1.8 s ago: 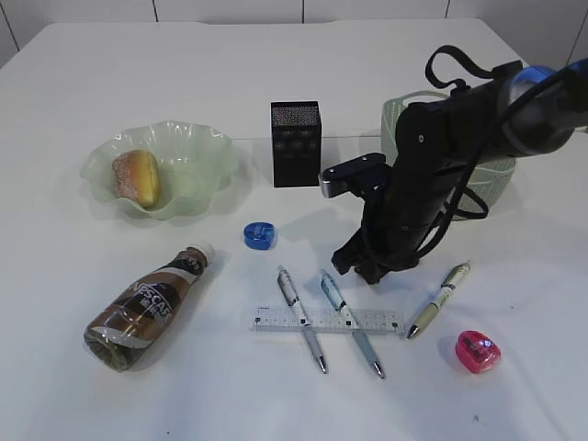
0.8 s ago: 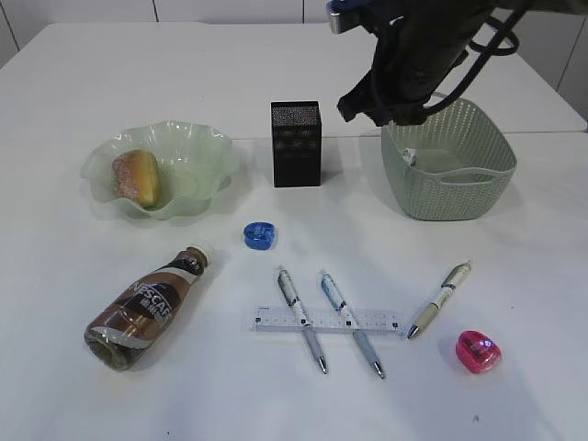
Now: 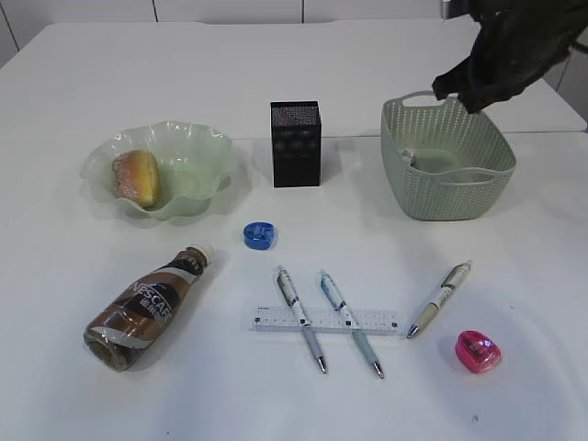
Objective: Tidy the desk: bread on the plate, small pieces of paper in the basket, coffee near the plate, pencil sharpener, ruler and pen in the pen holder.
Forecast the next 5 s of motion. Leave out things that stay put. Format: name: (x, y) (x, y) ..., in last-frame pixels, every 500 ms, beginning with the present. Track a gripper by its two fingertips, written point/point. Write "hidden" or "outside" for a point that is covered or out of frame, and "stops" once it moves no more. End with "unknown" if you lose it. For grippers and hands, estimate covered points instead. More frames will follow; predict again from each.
robot's left gripper: outside outside outside outside outside/(25, 230) (82, 231)/(118, 245) (119, 219)/(153, 235) (143, 253)/(175, 269) (170, 262)/(202, 280) (166, 268)/(197, 287) (166, 283)/(197, 302)
robot's right gripper: (470, 110)/(472, 110) (441, 136)/(458, 131) (437, 133)/(471, 124) (466, 104)/(506, 96) (475, 75)/(512, 72) (524, 79)/(565, 76) outside outside outside stops

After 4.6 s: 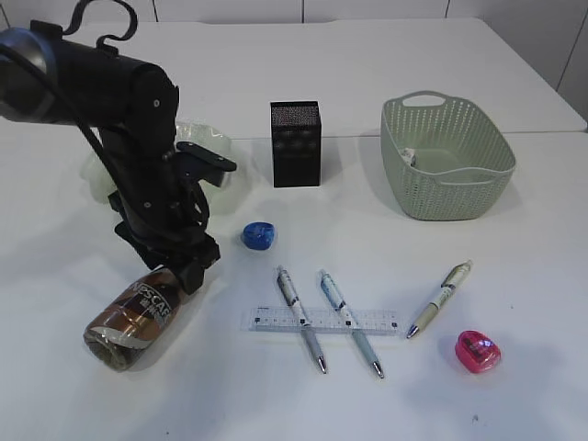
brown Nescafe coffee bottle: (147, 309) (146, 309) (142, 308) (137, 256) (119, 137) (96, 116) (89, 139) (92, 153) (75, 144) (50, 148) (62, 166)
robot's left gripper: (166, 269)/(197, 289) (166, 284)/(196, 304) (170, 290)/(188, 301) (170, 238)/(189, 249) (152, 108)/(176, 118) (121, 48)/(148, 59) (113, 102)/(139, 109) (97, 115)/(124, 120) (71, 107)/(99, 111) (23, 107)/(53, 107) (25, 108)/(54, 108)

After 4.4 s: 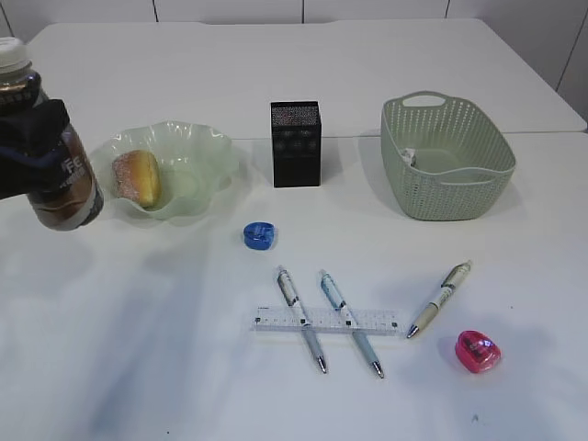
brown Nescafe coffee bottle: (48, 144) (60, 163) (72, 181) (85, 199) (100, 217) (92, 214) (99, 216) (105, 217) stops
robot's left gripper: (29, 109)/(59, 110) (25, 108)/(54, 108) (41, 129)/(69, 130) (84, 181)/(110, 185) (98, 190)/(124, 194) (86, 187)/(112, 189) (101, 189)/(125, 191) stops

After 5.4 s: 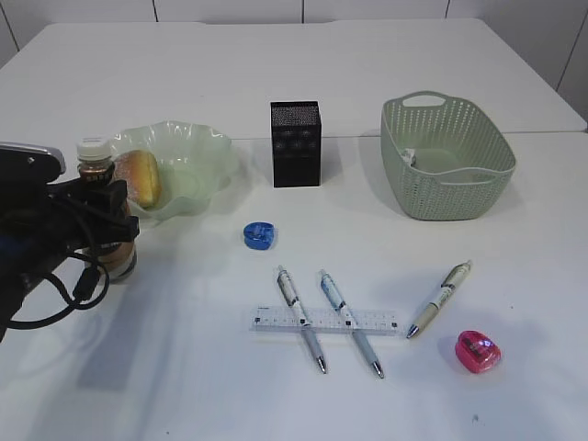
robot's left gripper: (101, 188)/(126, 190) (102, 188)/(127, 190) (98, 182)/(133, 186) (87, 156)/(130, 161) (45, 76)/(99, 80) (24, 56)/(80, 62) outside/(52, 159) outside outside outside outside
robot's right gripper: outside outside outside outside outside outside outside outside outside (568, 315)/outside (515, 328)/(553, 307)

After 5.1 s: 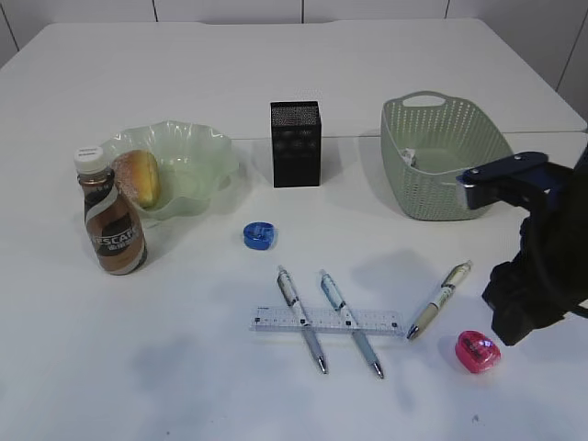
pink pencil sharpener: (478, 351) (478, 351) (478, 351) (478, 351) (478, 350) (476, 341) (449, 240) (408, 104) (352, 52) (306, 50) (303, 65)
robot's right gripper: (506, 336)/(543, 316) (483, 344)/(519, 325) (476, 363)/(511, 345) (467, 375)/(501, 357) (461, 378)/(495, 362) (463, 372)/(486, 361) (447, 273)/(470, 263) (392, 112)/(417, 108) (345, 68)/(369, 62) (303, 66)/(325, 59) (295, 83)/(316, 77)

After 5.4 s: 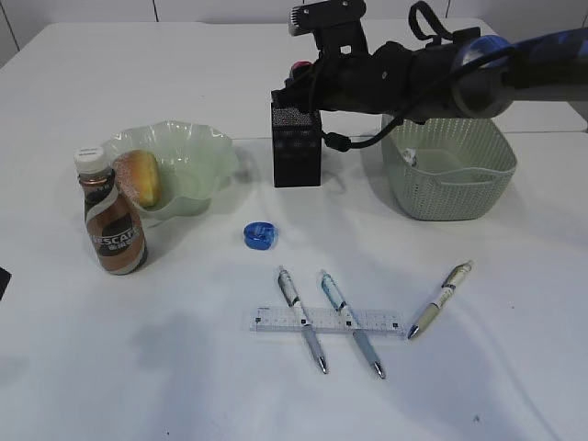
pink pencil sharpener: (300, 77) (296, 92) (295, 95) (295, 96) (295, 94) hidden hidden hidden hidden hidden hidden
robot's right gripper: (297, 90)/(318, 84) (291, 102)/(311, 96) (290, 109)/(310, 103) (290, 107)/(311, 101) (289, 103)/(315, 96) (285, 95)/(313, 86) (273, 117)/(298, 103) (267, 182)/(273, 155) (258, 213)/(262, 187) (256, 227)/(262, 202) (253, 224)/(262, 201)

